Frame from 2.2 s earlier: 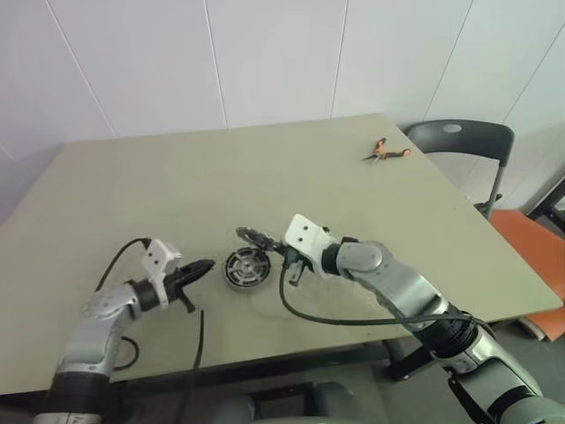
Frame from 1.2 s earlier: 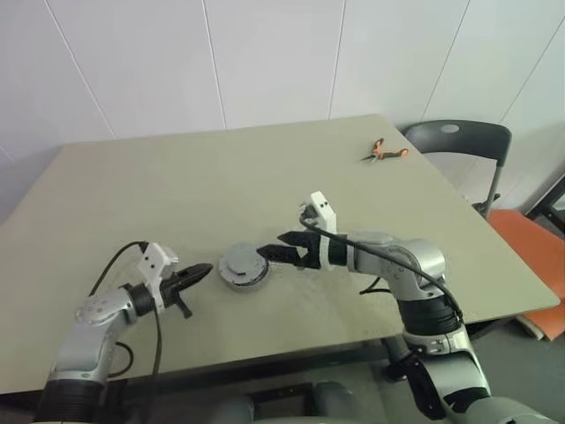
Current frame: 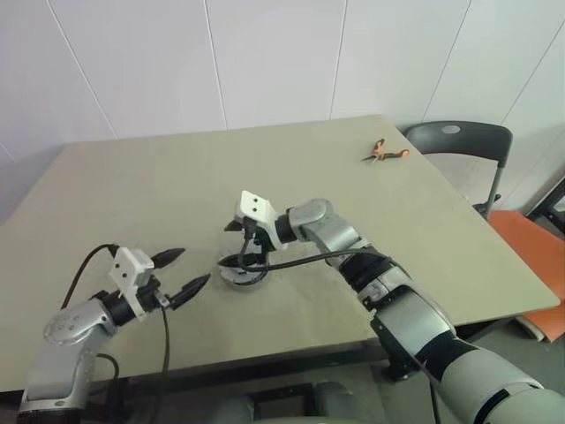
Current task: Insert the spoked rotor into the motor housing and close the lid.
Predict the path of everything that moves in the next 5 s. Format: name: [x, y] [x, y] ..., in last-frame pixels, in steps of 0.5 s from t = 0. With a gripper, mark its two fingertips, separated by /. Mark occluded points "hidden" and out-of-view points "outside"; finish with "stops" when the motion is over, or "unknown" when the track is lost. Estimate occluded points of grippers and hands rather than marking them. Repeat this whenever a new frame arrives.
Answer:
left gripper: [185, 249]/[211, 275] [189, 252]/[215, 276] [189, 254]/[215, 279] [189, 257]/[215, 281] [189, 260]/[215, 284] [190, 260]/[215, 284] [192, 261]/[217, 285] [194, 262]/[219, 286] [196, 261]/[220, 285] [199, 260]/[222, 284] [202, 258]/[224, 283]
right gripper: [217, 263]/[223, 230] [226, 269]/[232, 239] [233, 273]/[237, 243] [236, 273]/[240, 245] [239, 274]/[244, 248] [241, 277]/[243, 249] [240, 276]/[242, 248] [239, 276]/[241, 247] [241, 275]/[244, 248] stops

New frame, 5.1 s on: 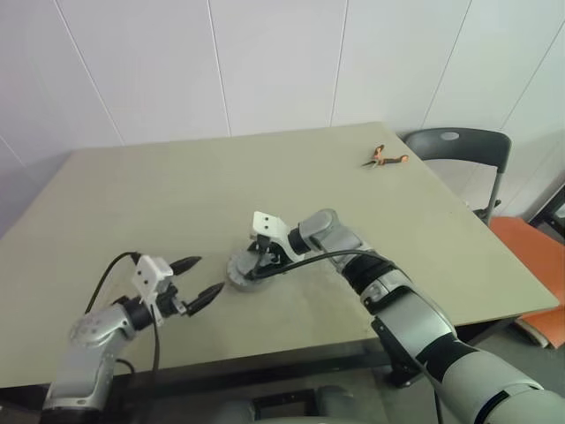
grey round lid: [250, 268] [251, 269] [251, 269] [253, 271] [256, 272] [260, 272] [264, 272] [264, 271] [258, 272] [251, 274] [246, 272]
round motor housing with rotor: [250, 272] [251, 273] [251, 273] [253, 274] [256, 276] [260, 276] [264, 276] [264, 276] [258, 276] [251, 277] [246, 277]
left gripper: [202, 258]/[224, 283] [234, 244]/[245, 263] [248, 253]/[251, 259] [250, 265]/[251, 266] [251, 271]/[251, 273] [254, 271]/[254, 274] [256, 269]/[256, 272] [256, 269]/[256, 272] [254, 271]/[254, 274] [247, 270]/[247, 273] [231, 267]/[232, 270]
right gripper: [245, 276]/[247, 249] [245, 276]/[249, 250] [245, 276]/[249, 250] [246, 277]/[250, 251] [250, 280]/[255, 252] [256, 278]/[264, 253] [270, 262]/[277, 252] [285, 257]/[288, 257] [274, 267]/[286, 272] [254, 264]/[276, 275] [247, 264]/[268, 278]

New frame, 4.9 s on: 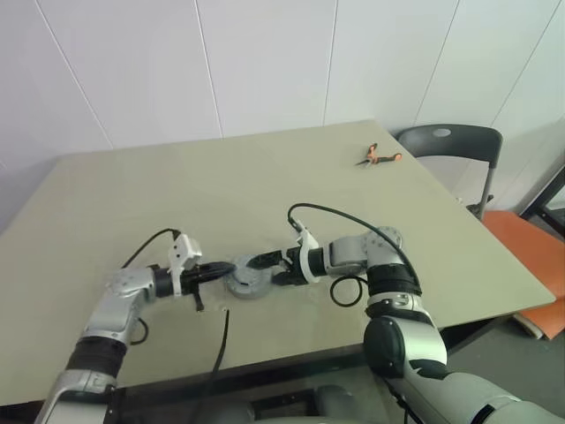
grey round lid: [247, 274] [242, 269] [242, 270] [251, 276] [254, 269] [257, 269] stops
round motor housing with rotor: [247, 277] [243, 275] [243, 276] [251, 279] [255, 276] [258, 276] stops
left gripper: [235, 265]/[236, 268] [219, 275]/[219, 277] [220, 274]/[220, 277] [226, 273]/[226, 276] [228, 274]/[228, 276] [214, 249]/[215, 251] [232, 254]/[233, 256] [226, 258]/[227, 259] [209, 259]/[210, 261] stops
right gripper: [246, 264]/[269, 279] [248, 264]/[264, 277] [248, 268]/[265, 280] [257, 277]/[274, 287] [257, 268]/[276, 281] [260, 272]/[277, 281] [282, 267]/[287, 267] [280, 264]/[286, 250] [252, 270]/[267, 238] [252, 279]/[266, 249] [251, 277]/[264, 249]

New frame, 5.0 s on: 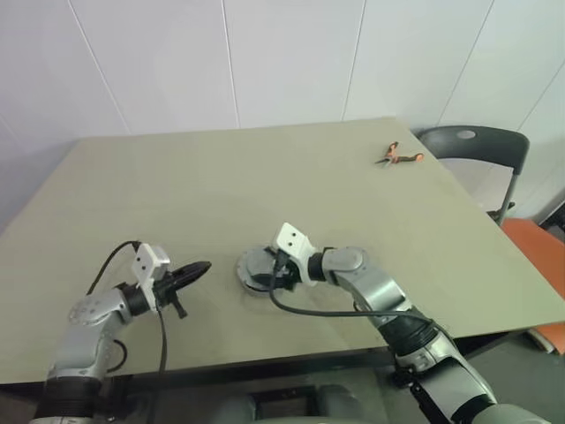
left gripper: [210, 262]/[211, 265] [212, 270]/[213, 272] [214, 270]/[215, 272] [214, 269]/[215, 272] [214, 272]/[215, 274] [216, 275]/[217, 277] [216, 275]/[217, 277] [216, 275]/[217, 276] [216, 275]/[217, 276] [217, 276]/[218, 278] [217, 280]/[218, 281]
right gripper: [251, 277]/[264, 249] [252, 280]/[264, 252] [256, 282]/[265, 254] [255, 285]/[264, 257] [253, 276]/[264, 249] [256, 273]/[266, 247] [258, 275]/[268, 249] [260, 275]/[269, 249] [261, 279]/[269, 251] [264, 282]/[269, 254] [264, 282]/[270, 254]

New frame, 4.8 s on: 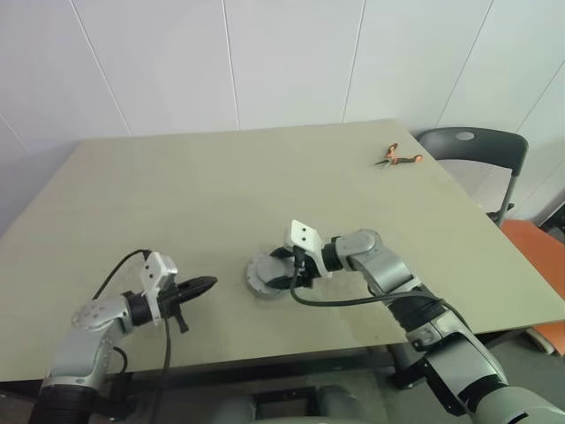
left gripper: [216, 278]/[217, 280] [217, 282]/[218, 284] [219, 282]/[220, 284] [217, 285]/[218, 287] [218, 283]/[219, 285] [240, 264]/[240, 267] [252, 258]/[253, 261] [259, 262]/[259, 265] [260, 265]/[260, 267] stops

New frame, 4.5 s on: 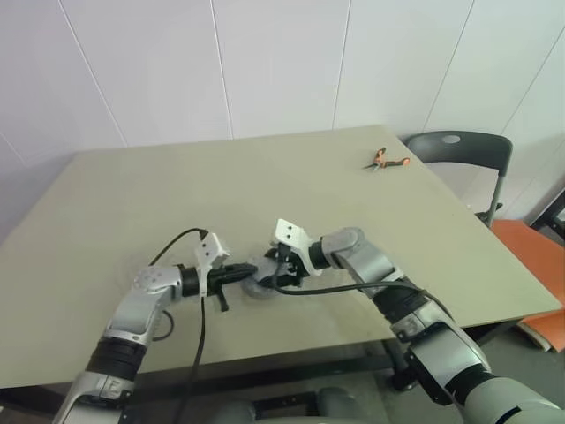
grey round lid: [263, 275] [264, 276] [265, 276] [266, 277] [268, 277] [266, 276] [265, 276] [266, 276] [261, 277] [253, 278] [244, 278]
round motor housing with rotor: [263, 278] [264, 279] [265, 281] [266, 282] [268, 281] [266, 281] [265, 281] [266, 281] [261, 281] [253, 282] [244, 283]
right gripper: [257, 283]/[264, 255] [258, 278]/[267, 252] [259, 273]/[270, 248] [262, 248]/[276, 231] [262, 233]/[271, 227] [263, 232]/[268, 231] [266, 234]/[277, 242] [272, 249]/[290, 261] [271, 262]/[288, 273] [264, 269]/[277, 278] [258, 276]/[267, 284]

